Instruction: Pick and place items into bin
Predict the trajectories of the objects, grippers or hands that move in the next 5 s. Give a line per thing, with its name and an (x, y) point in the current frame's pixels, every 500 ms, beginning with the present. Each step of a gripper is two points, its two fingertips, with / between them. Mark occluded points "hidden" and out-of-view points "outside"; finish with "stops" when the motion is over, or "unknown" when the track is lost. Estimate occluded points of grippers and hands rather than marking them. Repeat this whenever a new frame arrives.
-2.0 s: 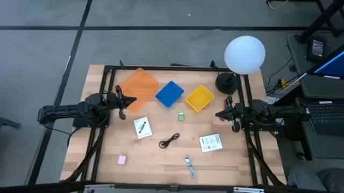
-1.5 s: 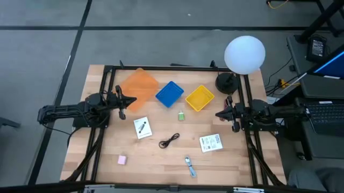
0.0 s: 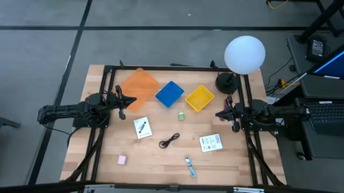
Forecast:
robot's right gripper: (216, 115)/(216, 115) (216, 115)/(216, 115) (216, 115)/(216, 115) (216, 115)/(216, 115) (216, 115)/(216, 115) (216, 115)/(216, 115) (216, 115)/(216, 115) (216, 115)/(216, 115) (216, 114)/(216, 114) (216, 110)/(216, 110) (213, 105)/(213, 105)

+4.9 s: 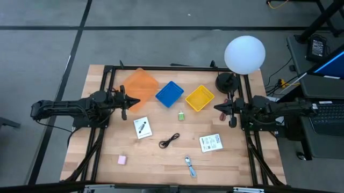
robot's left gripper: (141, 101)/(141, 101) (146, 104)/(146, 104) (151, 113)/(151, 113) (152, 121)/(152, 121) (145, 122)/(145, 122) (140, 123)/(140, 123) (134, 123)/(134, 123) (130, 123)/(130, 123) (132, 120)/(132, 121) stops
robot's right gripper: (214, 107)/(214, 107) (206, 105)/(206, 105) (196, 106)/(196, 106) (184, 113)/(184, 110) (174, 118)/(174, 114) (167, 120)/(166, 116) (166, 120)/(165, 116) (165, 119)/(165, 115) (160, 124)/(160, 120) stops

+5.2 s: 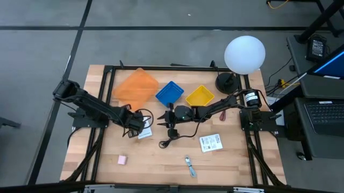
robot's right gripper: (158, 124)/(157, 120) (158, 126)/(158, 122) (158, 133)/(158, 129) (159, 137)/(159, 133) (159, 136)/(159, 132) (159, 136)/(159, 132) (159, 136)/(159, 132) (159, 136)/(159, 132) (159, 136)/(159, 132) (154, 137)/(154, 133) (153, 139)/(152, 135)

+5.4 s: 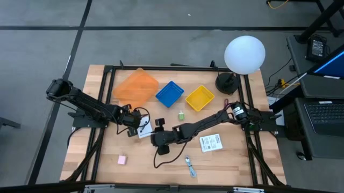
white packet with black product picture: (144, 127) (144, 127) (144, 127) (144, 127) (145, 127) (147, 128) (147, 129) (147, 129) (149, 126) (151, 122) (152, 119)
robot's left gripper: (136, 122)/(137, 122) (136, 122)/(136, 122) (136, 122)/(136, 122) (136, 122)/(136, 122) (136, 122)/(137, 122) (140, 123)/(140, 123) (140, 121)/(140, 121) (144, 129)/(144, 129) (150, 130)/(150, 130) (153, 121)/(153, 121) (149, 119)/(149, 119)
robot's right gripper: (151, 138)/(151, 133) (151, 139)/(151, 130) (151, 139)/(151, 131) (150, 139)/(150, 131) (151, 142)/(151, 134) (154, 139)/(154, 131) (153, 139)/(153, 131) (153, 137)/(153, 129) (153, 137)/(154, 129) (157, 135)/(158, 127) (160, 133)/(159, 125)

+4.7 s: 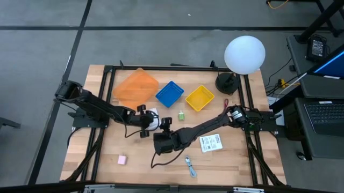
robot's left gripper: (153, 122)/(153, 122) (148, 118)/(148, 118) (146, 114)/(146, 114) (146, 113)/(146, 113) (145, 115)/(145, 115) (145, 118)/(145, 118) stops
robot's right gripper: (159, 134)/(159, 126) (160, 132)/(159, 124) (161, 132)/(160, 124) (161, 132)/(160, 124) (161, 132)/(160, 124) (161, 132)/(160, 124) (161, 132)/(160, 124) (161, 132)/(160, 124) (164, 132)/(163, 124) (162, 128)/(161, 121) (161, 125)/(160, 118)

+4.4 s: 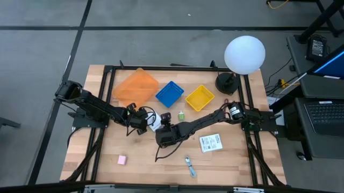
white packet with black product picture: (154, 122) (154, 121) (154, 121) (154, 121) (155, 120) (160, 117) (170, 106) (188, 99) (196, 98) stops
robot's right gripper: (163, 129)/(161, 121) (162, 126)/(161, 119) (158, 123)/(157, 116) (158, 123)/(157, 121) (160, 122)/(159, 122) (164, 121)/(164, 120) (174, 108)/(174, 107) (194, 102)/(195, 102) (199, 100)/(200, 100) (205, 98)/(205, 98) (202, 98)/(202, 98)

